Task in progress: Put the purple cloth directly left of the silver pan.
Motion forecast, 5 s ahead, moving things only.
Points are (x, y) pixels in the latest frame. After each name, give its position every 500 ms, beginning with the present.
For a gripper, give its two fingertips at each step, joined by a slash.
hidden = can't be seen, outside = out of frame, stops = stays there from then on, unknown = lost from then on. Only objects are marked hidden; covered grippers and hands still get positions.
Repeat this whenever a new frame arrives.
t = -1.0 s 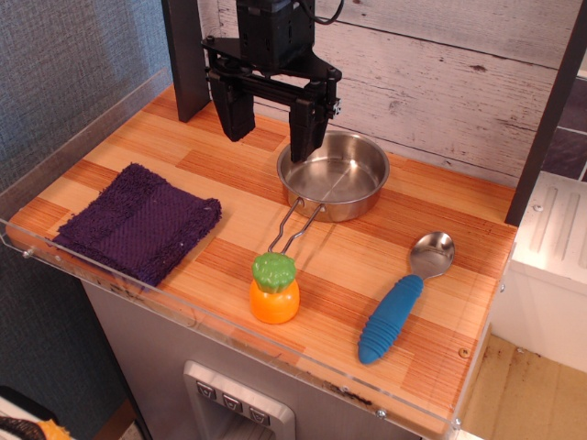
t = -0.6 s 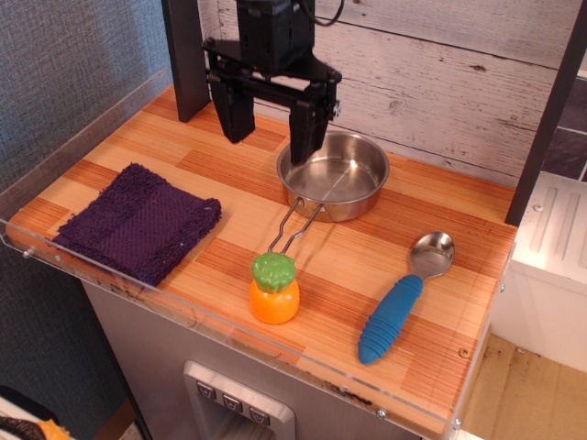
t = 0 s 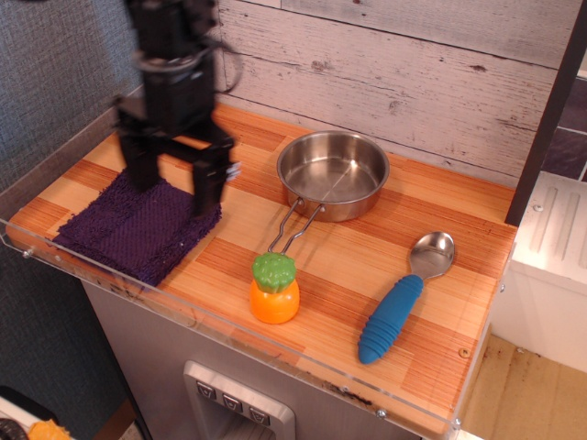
purple cloth: (139, 225) (139, 225) (139, 225) (151, 214) (172, 199) (172, 199) (172, 199) (172, 199) (172, 198) (201, 173) (231, 148)
black robot gripper: (145, 186)/(205, 211) (110, 205)/(159, 228) (110, 217)/(151, 237) (128, 197)/(172, 216) (159, 167)/(205, 182) (187, 131)/(232, 147) (215, 106)/(259, 126) (176, 161)/(221, 182) (149, 191)/(193, 214) (179, 165)/(221, 187) (210, 139)/(249, 159)

